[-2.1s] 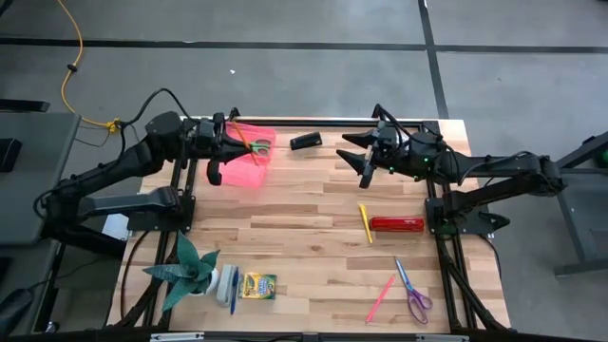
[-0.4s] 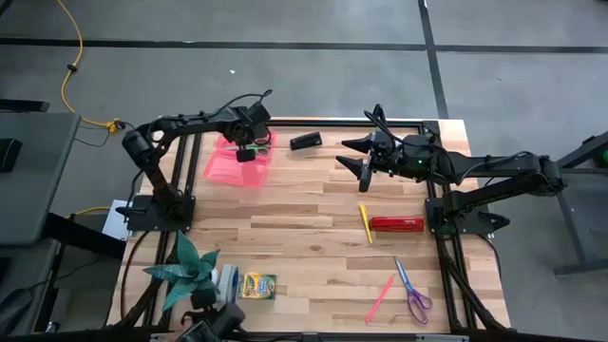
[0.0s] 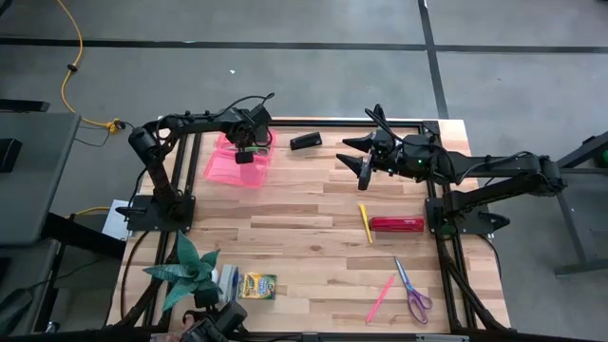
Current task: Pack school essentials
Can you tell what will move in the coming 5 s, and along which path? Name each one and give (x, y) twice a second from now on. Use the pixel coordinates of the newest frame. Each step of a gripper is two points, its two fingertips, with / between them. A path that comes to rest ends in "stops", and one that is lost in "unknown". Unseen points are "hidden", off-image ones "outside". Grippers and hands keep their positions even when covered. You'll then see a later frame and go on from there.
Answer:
yellow pen: (366, 223) (366, 223) (366, 223) (366, 223) (366, 223) (364, 223) (359, 221) (357, 220) (359, 218) (357, 206) (323, 166)
robot's left gripper: (243, 140)/(243, 140) (240, 134)/(241, 142) (265, 117)/(270, 125) (249, 132)/(249, 143) (247, 135)/(247, 146) (247, 135)/(247, 146) (247, 135)/(247, 147) (247, 135)/(247, 147) (247, 135)/(247, 146) (247, 135)/(247, 146) (255, 138)/(255, 148)
robot's right gripper: (337, 155)/(342, 142) (337, 155)/(342, 142) (337, 155)/(342, 142) (337, 155)/(342, 142) (346, 189)/(355, 179) (357, 216)/(369, 209) (356, 227)/(367, 220) (351, 226)/(362, 219) (357, 228)/(366, 219) (351, 207)/(352, 206) (323, 172)/(323, 172)

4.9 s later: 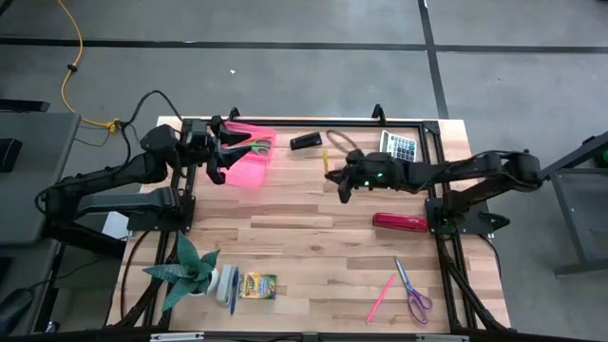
yellow pen: (326, 167) (307, 160) (297, 163) (296, 161) (297, 161) (295, 159) (263, 140) (253, 128) (244, 112) (240, 129) (246, 133)
robot's left gripper: (252, 136)/(252, 147) (283, 151)/(282, 162) (298, 154)/(299, 166) (303, 160)/(303, 171) (303, 164)/(303, 166) (302, 159)/(302, 160) (270, 139)/(270, 140) (258, 136)/(258, 137) (246, 121)/(247, 121) (243, 133)/(243, 132) (244, 139)/(246, 137)
robot's right gripper: (325, 174)/(325, 174) (307, 166)/(307, 166) (298, 171)/(298, 171) (297, 170)/(297, 170) (297, 170)/(297, 170) (297, 170)/(297, 169) (321, 170)/(325, 157) (329, 164)/(332, 153) (330, 157)/(334, 147) stops

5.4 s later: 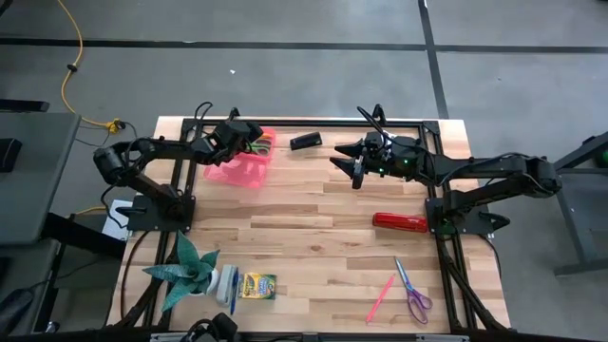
purple-handled scissors: (413, 294) (413, 294) (413, 294) (413, 294) (413, 294) (413, 294) (413, 295) (412, 296) (409, 287) (363, 223) (328, 175)
pink pencil: (380, 298) (380, 298) (380, 298) (380, 298) (380, 298) (380, 298) (380, 298) (379, 300) (371, 307) stops
robot's left gripper: (247, 138)/(253, 133) (262, 105)/(265, 108) (248, 141)/(246, 156) (247, 141)/(244, 155) (247, 141)/(244, 155) (247, 141)/(244, 155) (247, 138)/(245, 152) (246, 137)/(245, 151) (246, 137)/(245, 150) (247, 134)/(246, 147) (263, 140)/(265, 151)
robot's right gripper: (330, 159)/(334, 149) (330, 157)/(334, 147) (330, 155)/(333, 143) (332, 179)/(337, 168) (382, 259)/(390, 251) (416, 308)/(426, 298) (415, 313)/(425, 304) (419, 308)/(425, 302) (414, 296)/(415, 295) (372, 234)/(372, 233) (322, 175)/(323, 174)

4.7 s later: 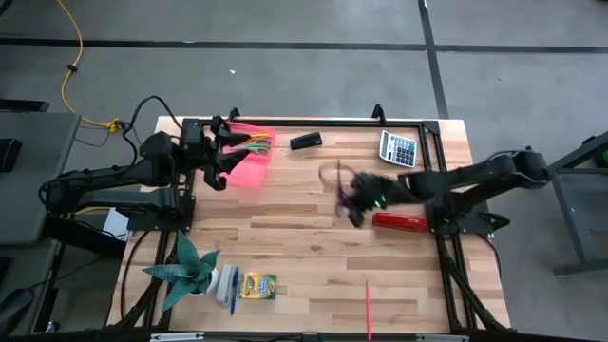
purple-handled scissors: (340, 193) (320, 163) (320, 163) (310, 162) (299, 160) (281, 143) (266, 132) (262, 141) (257, 150) (250, 143) (242, 132)
robot's left gripper: (251, 137)/(250, 150) (274, 144)/(275, 155) (277, 146)/(278, 157) (302, 155)/(303, 166) (301, 148)/(304, 156) (300, 151)/(300, 151) (256, 130)/(256, 130) (251, 161)/(251, 161) (253, 155)/(253, 155) (252, 106)/(252, 106) (242, 117)/(242, 117)
robot's right gripper: (341, 204)/(341, 203) (321, 171)/(321, 170) (320, 170)/(321, 170) (301, 170)/(302, 169) (301, 166)/(302, 165) (300, 170)/(304, 165) (325, 164)/(331, 151) (330, 173)/(331, 160) stops

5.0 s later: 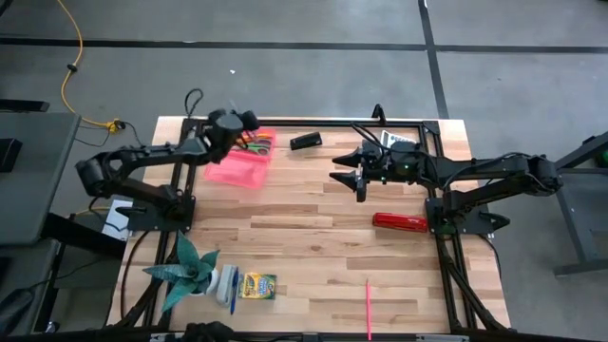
purple-handled scissors: (242, 132) (246, 132) (250, 138) (251, 143) stops
robot's left gripper: (242, 117)/(242, 117) (242, 126)/(242, 126) (246, 132)/(248, 131) (245, 131)/(251, 129) (239, 120)/(246, 119) (237, 108)/(239, 114) (250, 148)/(249, 161) stops
robot's right gripper: (330, 174)/(332, 161) (330, 174)/(332, 162) (330, 172)/(333, 160) (330, 172)/(333, 160) (330, 172)/(333, 159) (329, 167)/(332, 154) (329, 164)/(332, 151) (329, 166)/(332, 155) (352, 256)/(362, 251) (360, 297)/(375, 295) (363, 296)/(374, 295)

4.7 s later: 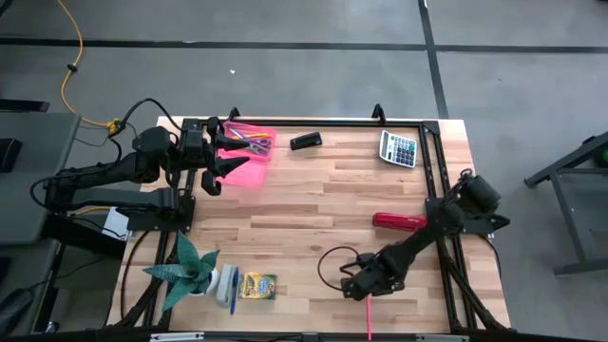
pink pencil: (369, 310) (369, 310) (377, 297) (364, 229) (334, 194) (314, 171) (309, 167) (304, 168) (305, 167) (307, 168) (298, 160)
robot's left gripper: (250, 145)/(249, 157) (250, 145)/(249, 157) (250, 145)/(249, 157) (250, 145)/(249, 157) (251, 143)/(252, 154) (262, 150)/(263, 160) (267, 154)/(267, 164) (293, 160)/(294, 169) (309, 168)/(309, 178) (309, 160)/(310, 168) (306, 160)/(306, 160)
robot's right gripper: (360, 297)/(374, 295) (368, 295)/(374, 294) (374, 283)/(374, 283) (361, 219)/(361, 219) (324, 188)/(324, 188) (313, 161)/(313, 161) (312, 161)/(312, 161) (304, 161)/(304, 161) stops

